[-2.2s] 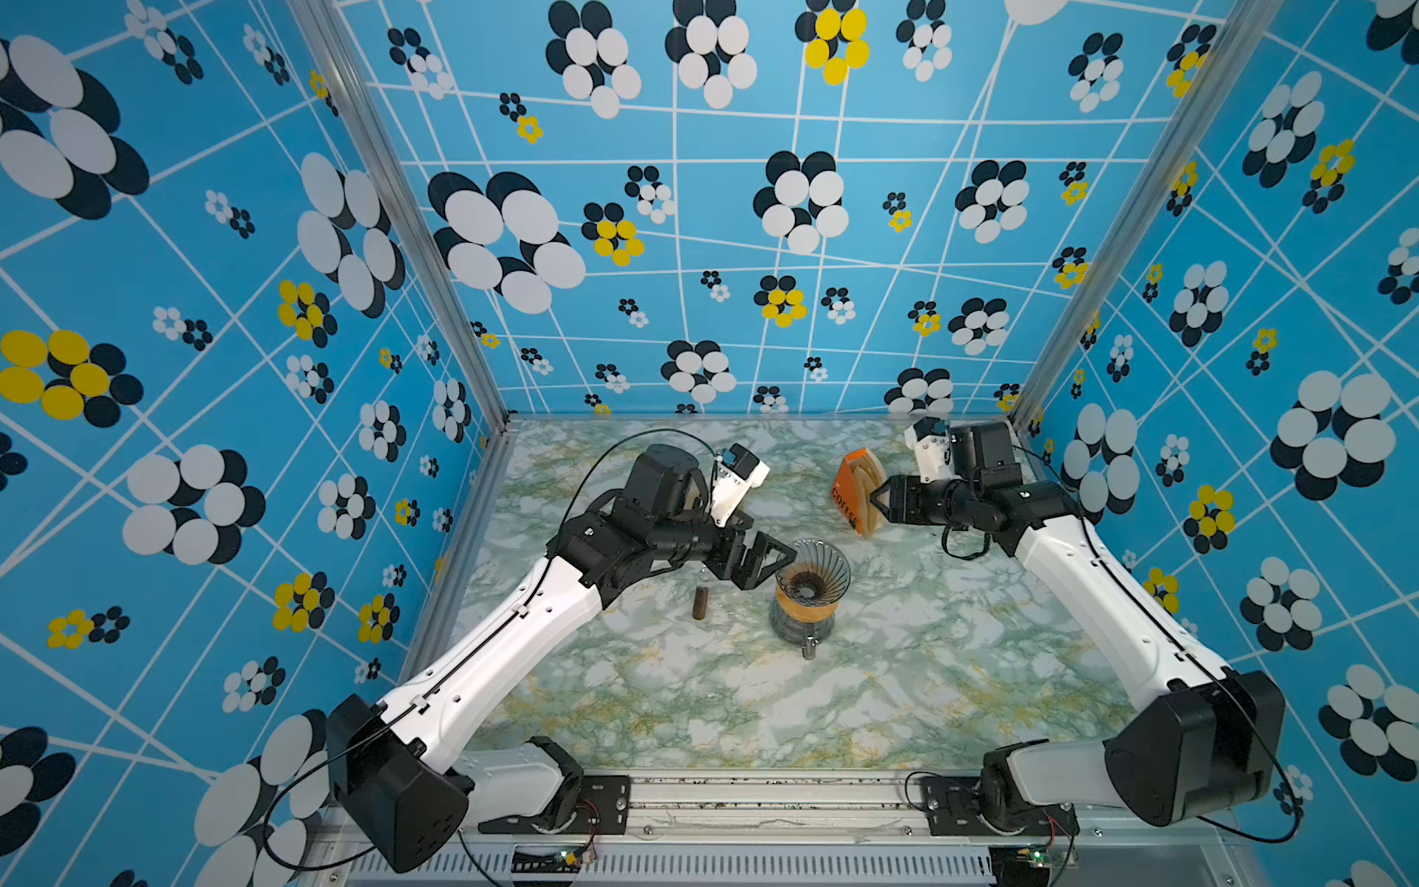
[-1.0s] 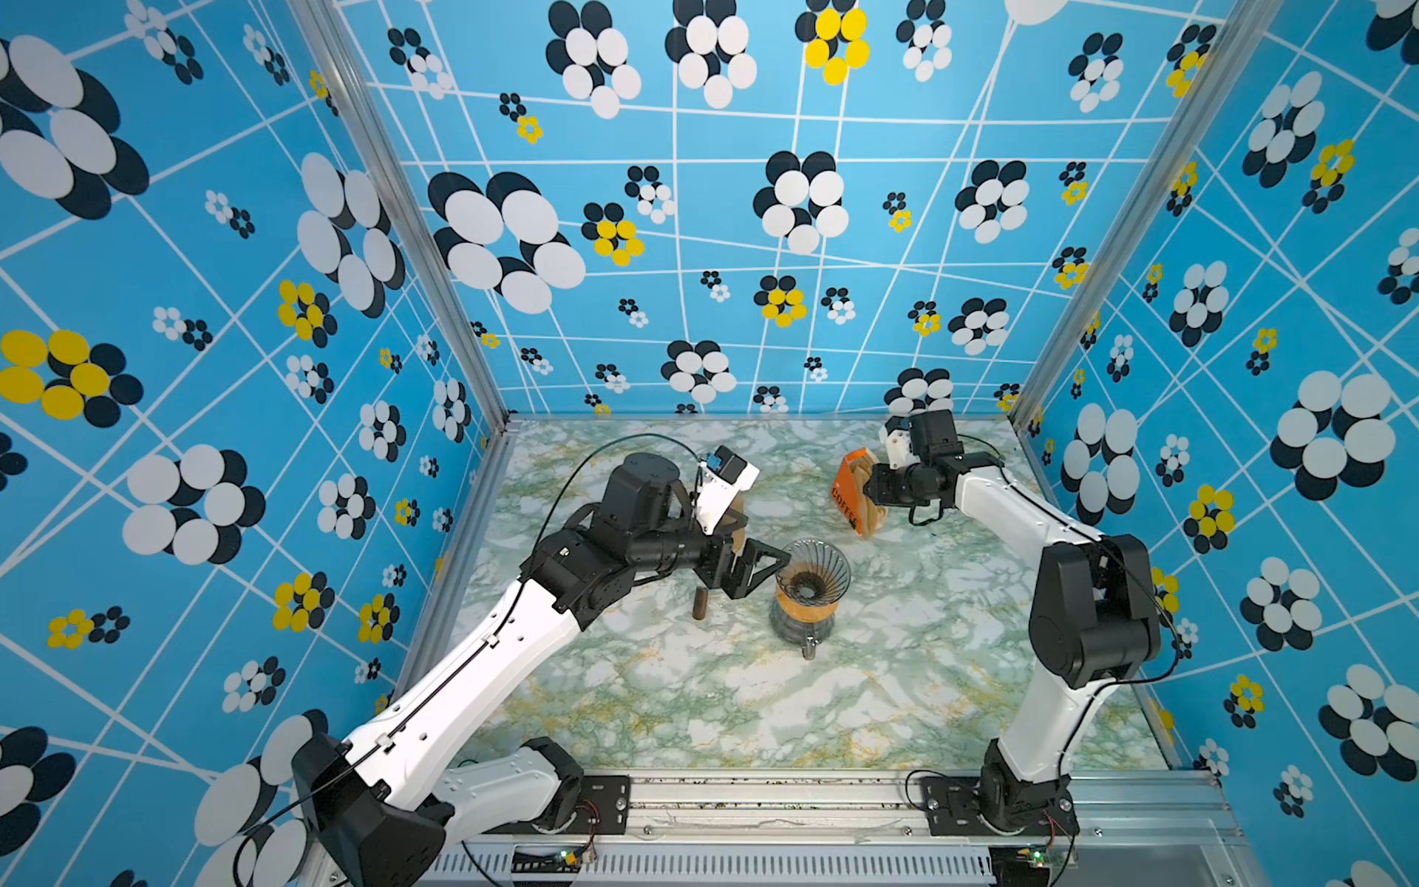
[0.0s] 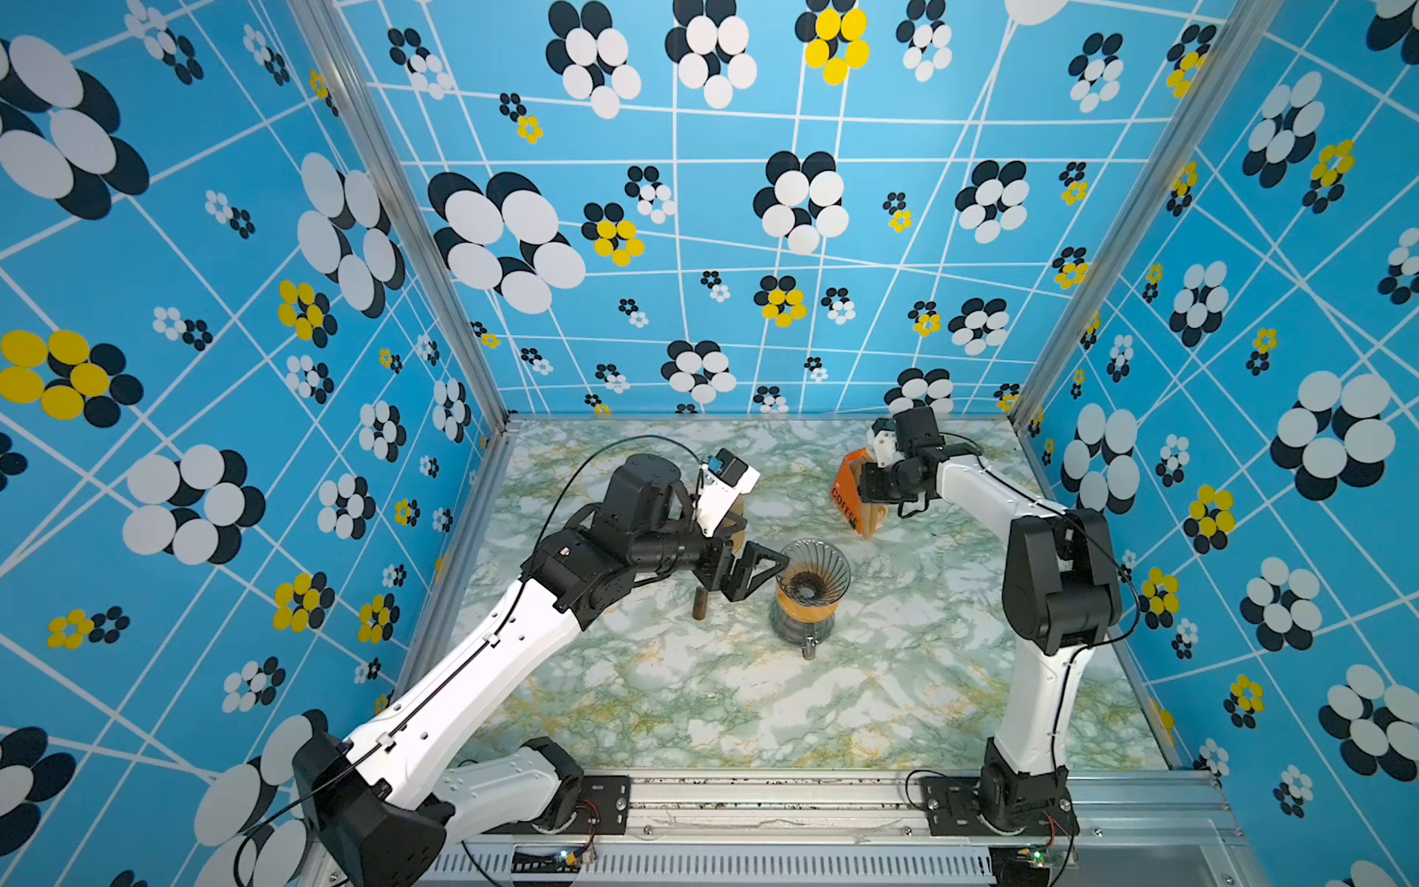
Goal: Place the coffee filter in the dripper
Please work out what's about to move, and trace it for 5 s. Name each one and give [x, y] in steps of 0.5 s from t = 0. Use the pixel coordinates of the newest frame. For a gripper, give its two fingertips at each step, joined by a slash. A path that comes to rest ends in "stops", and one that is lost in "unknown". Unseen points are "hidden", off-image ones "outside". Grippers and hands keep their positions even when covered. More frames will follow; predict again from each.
brown paper coffee filter: [867, 492] [884, 495] [906, 487] [888, 504] [850, 546] [827, 565] [820, 567] stops
robot's left gripper: [747, 524]/[787, 562] [747, 524]/[787, 562] [739, 521]/[780, 558] [722, 515]/[764, 551] [715, 507]/[758, 545] stops
robot's right gripper: [859, 491]/[863, 491] [877, 476]/[879, 476] [893, 476]/[895, 476] [878, 494]/[879, 494] [828, 542]/[829, 541] [814, 553]/[815, 552] [802, 561]/[811, 553] [806, 557]/[810, 554] [811, 562]/[816, 558] [804, 577]/[814, 569] [800, 583]/[811, 575]

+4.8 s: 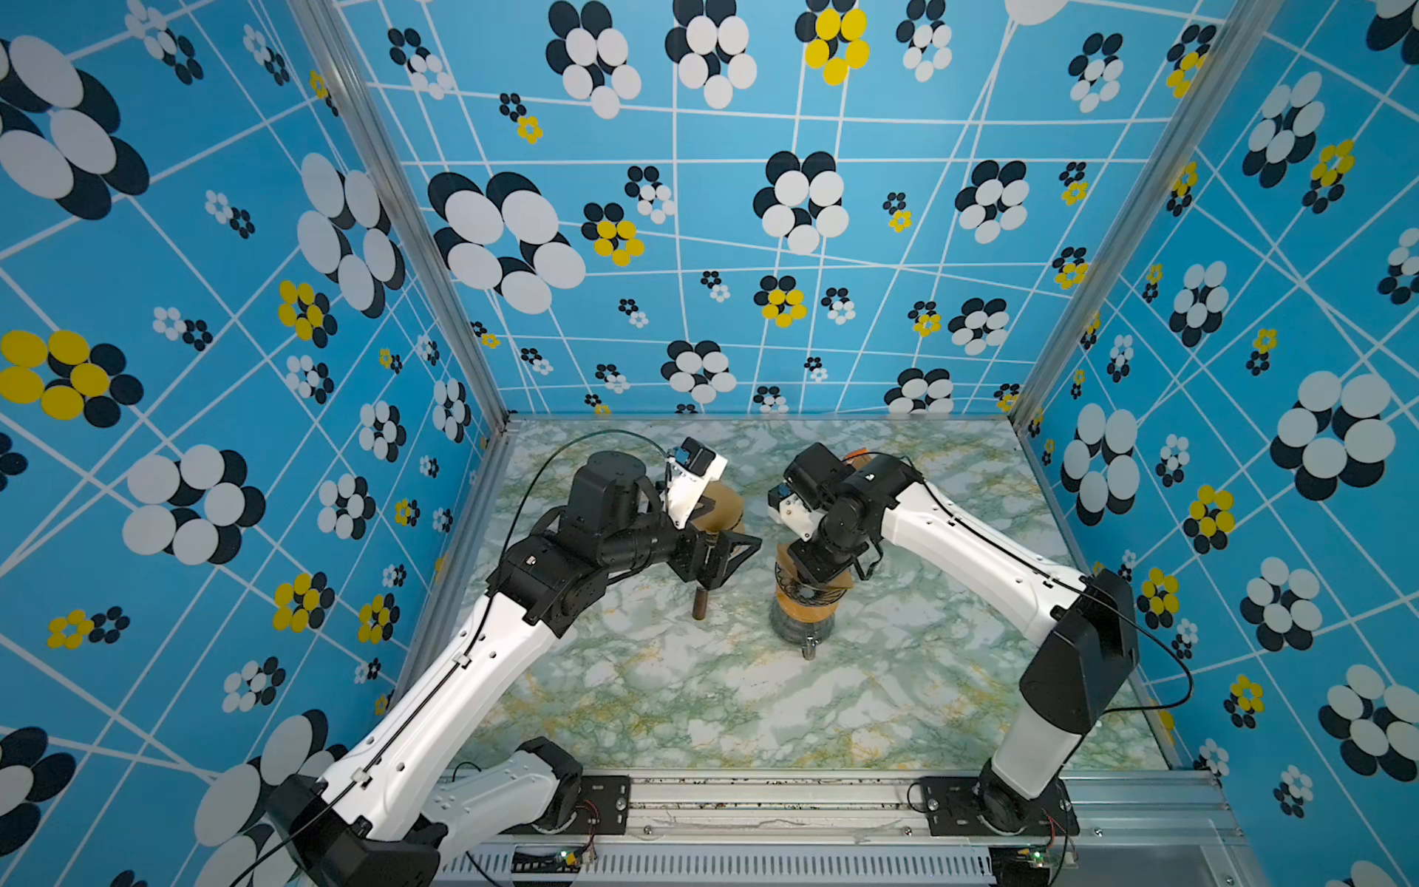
robot's left gripper: [715, 505]/[759, 543] [715, 505]/[759, 543] [715, 505]/[759, 543] [716, 506]/[760, 543] [716, 506]/[760, 543] [722, 513]/[766, 546] [742, 538]/[794, 552] [744, 564]/[793, 561] [751, 573]/[793, 568] stops
robot's right gripper: [802, 579]/[813, 572] [800, 585]/[811, 577] [796, 587]/[809, 579] [798, 590]/[809, 582] [796, 575]/[804, 570] [813, 551]/[820, 547] [853, 553]/[876, 551] [829, 565]/[861, 561] [815, 569]/[859, 565] stops

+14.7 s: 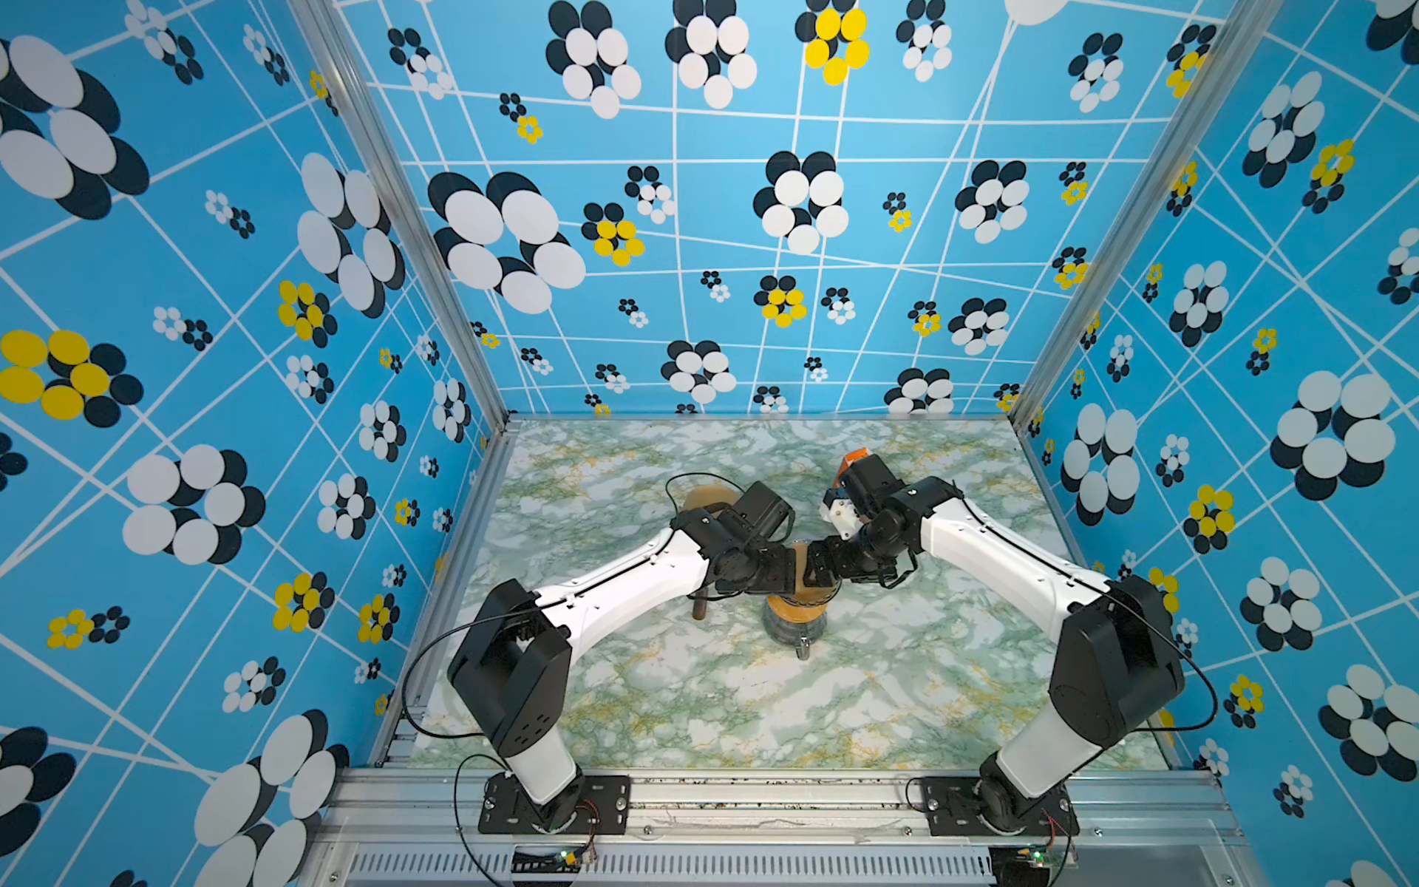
robot's left gripper: [749, 580]/[793, 581] [758, 575]/[801, 574] [752, 561]/[796, 562] [730, 538]/[782, 544] [673, 534]/[727, 536] [591, 542]/[648, 532] [563, 562]/[622, 556] [564, 544]/[623, 545] [573, 537]/[629, 540] [557, 537]/[611, 535] [561, 538]/[614, 536]
robot's right gripper: [806, 583]/[850, 579] [806, 575]/[849, 571] [817, 559]/[860, 554] [830, 545]/[873, 538] [843, 543]/[894, 534] [870, 535]/[929, 532] [882, 548]/[941, 546] [894, 541]/[956, 540] [914, 545]/[974, 549] [921, 538]/[980, 545] [931, 539]/[989, 547]

